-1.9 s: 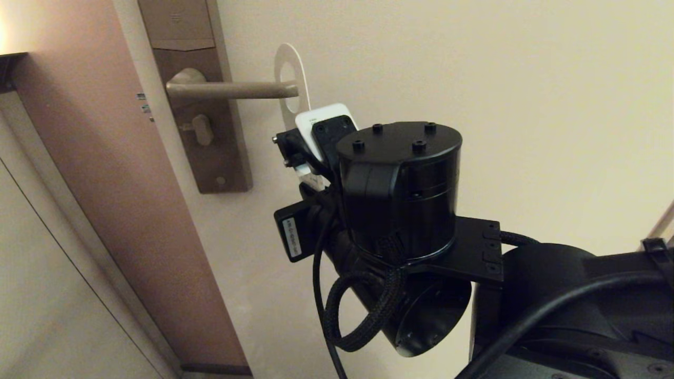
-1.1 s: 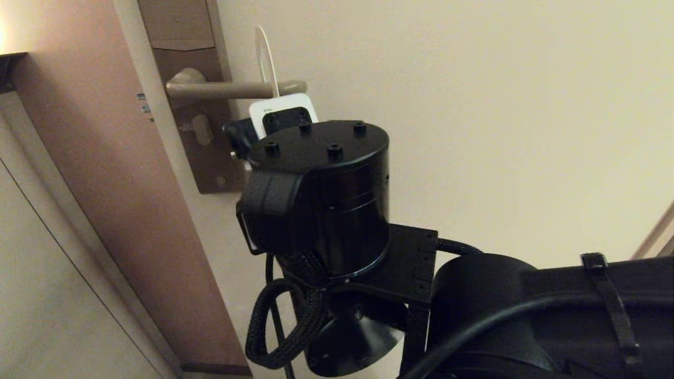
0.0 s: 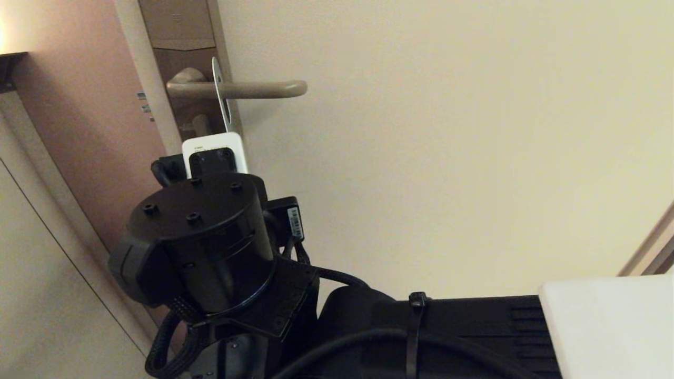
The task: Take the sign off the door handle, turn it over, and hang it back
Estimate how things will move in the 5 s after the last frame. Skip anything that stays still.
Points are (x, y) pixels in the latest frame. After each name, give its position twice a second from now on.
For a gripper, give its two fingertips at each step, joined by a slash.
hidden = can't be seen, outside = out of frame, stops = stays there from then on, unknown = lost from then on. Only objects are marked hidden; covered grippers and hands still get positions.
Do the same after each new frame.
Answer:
robot's right gripper: (241, 188)/(243, 187) (241, 191)/(243, 191) (220, 193)/(265, 185) (211, 203)/(284, 187) (213, 210)/(304, 186) (207, 218)/(291, 195) (245, 205)/(247, 204) (251, 197)/(253, 197) (252, 178)/(254, 178) (252, 171)/(254, 171) (226, 171)/(228, 171)

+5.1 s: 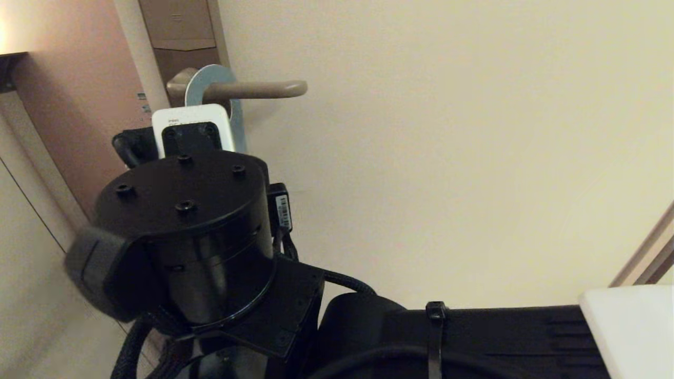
blue do-not-disturb sign: (221, 140) (209, 140) (194, 137) (195, 136) (194, 135) (197, 133) (200, 130) (198, 131) stops
robot's right gripper: (220, 171)/(222, 170) (192, 175)/(194, 175) (187, 188)/(189, 188) (200, 181)/(201, 181) (180, 153)/(182, 153) (164, 157)/(166, 156) (196, 152)/(197, 152) (178, 149)/(179, 149) (174, 179)/(176, 179) (234, 160)/(236, 159) (262, 134)/(264, 134)

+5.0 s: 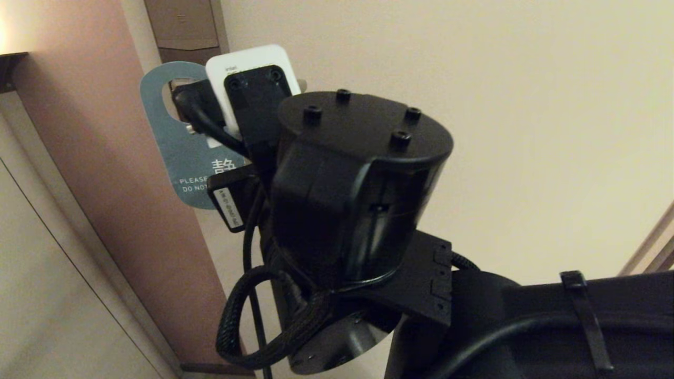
robot's right gripper: (262, 134)/(264, 134) (328, 120)/(329, 119) (484, 91)/(485, 91) (604, 151)/(605, 151) (633, 303)/(634, 302) outside outside outside stops

